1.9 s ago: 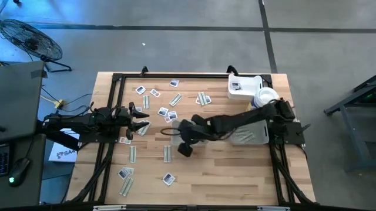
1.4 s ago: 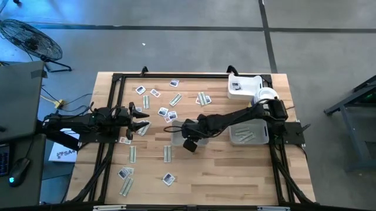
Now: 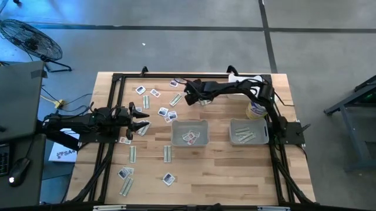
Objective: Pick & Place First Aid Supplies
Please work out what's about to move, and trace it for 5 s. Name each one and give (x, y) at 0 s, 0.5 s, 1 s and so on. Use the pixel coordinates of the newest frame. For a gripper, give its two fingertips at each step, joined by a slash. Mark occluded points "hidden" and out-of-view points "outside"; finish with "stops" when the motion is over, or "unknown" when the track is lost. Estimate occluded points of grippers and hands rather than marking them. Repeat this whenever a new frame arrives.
long wrapped adhesive bandage: (202, 99) (202, 99) (202, 98) (201, 98) (201, 97) (201, 97) (201, 97) (201, 97) (204, 94) (208, 92) (209, 92)
robot's right gripper: (196, 95)/(202, 92) (198, 95)/(202, 94) (199, 95)/(200, 95) (197, 90)/(197, 90) (195, 91)/(196, 91) (196, 89)/(200, 87) (198, 92)/(201, 90) (201, 92)/(202, 92) (202, 88)/(202, 88) (210, 85)/(210, 85) (209, 87)/(211, 86)

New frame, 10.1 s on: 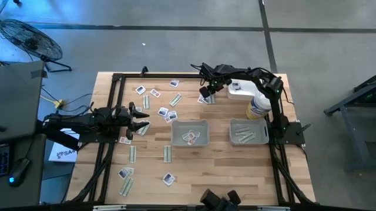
long wrapped adhesive bandage: (211, 97) (212, 97) (212, 97) (212, 97) (212, 97) (211, 96) (220, 92) hidden hidden (241, 110) (239, 128)
robot's right gripper: (212, 93)/(214, 92) (214, 93)/(216, 92) (212, 92)/(214, 89) (211, 93)/(213, 91) (212, 92)/(213, 91) (212, 91)/(212, 91) (217, 84)/(217, 84) (234, 76)/(234, 76) (249, 78)/(249, 78) (243, 106)/(243, 106) (237, 125)/(237, 125)

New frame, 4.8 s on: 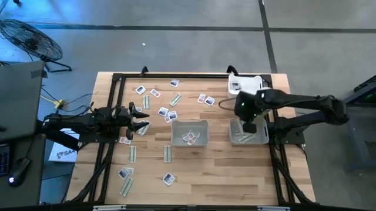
long wrapped adhesive bandage: (240, 125) (236, 131) stops
blue and white square packet: (210, 101) (210, 101) hidden hidden hidden hidden hidden hidden hidden hidden (239, 88)
robot's right gripper: (240, 119)/(240, 119) (236, 126)/(236, 126) (238, 121)/(238, 118) (211, 102)/(213, 96) (203, 103)/(206, 97) (205, 102)/(208, 98) (210, 103)/(211, 102) (208, 97)/(208, 96) (214, 90)/(214, 90) (223, 86)/(223, 86) (235, 82)/(235, 82)

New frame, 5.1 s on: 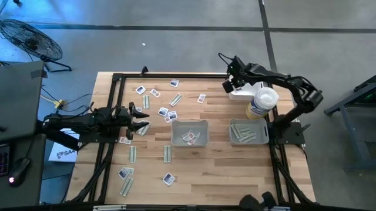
robot's right gripper: (235, 83)/(235, 83) (238, 86)/(238, 86) (237, 84)/(238, 84) (223, 80)/(226, 76) (197, 103)/(198, 98) (198, 105)/(198, 99) (200, 103)/(200, 99) (204, 104)/(204, 103) (203, 107)/(203, 106) (204, 101)/(205, 100) (201, 108)/(201, 104)

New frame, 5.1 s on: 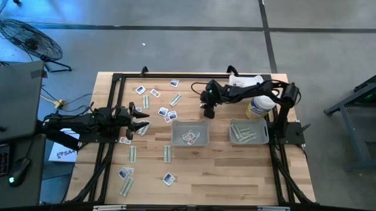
robot's right gripper: (200, 108)/(201, 104) (202, 108)/(203, 105) (204, 105)/(204, 105) (203, 102)/(203, 102) (205, 106)/(206, 103) (209, 104)/(209, 104) (209, 103)/(209, 103) (209, 99)/(209, 99) (207, 96)/(208, 93) (209, 99)/(209, 96) (214, 99)/(214, 99)

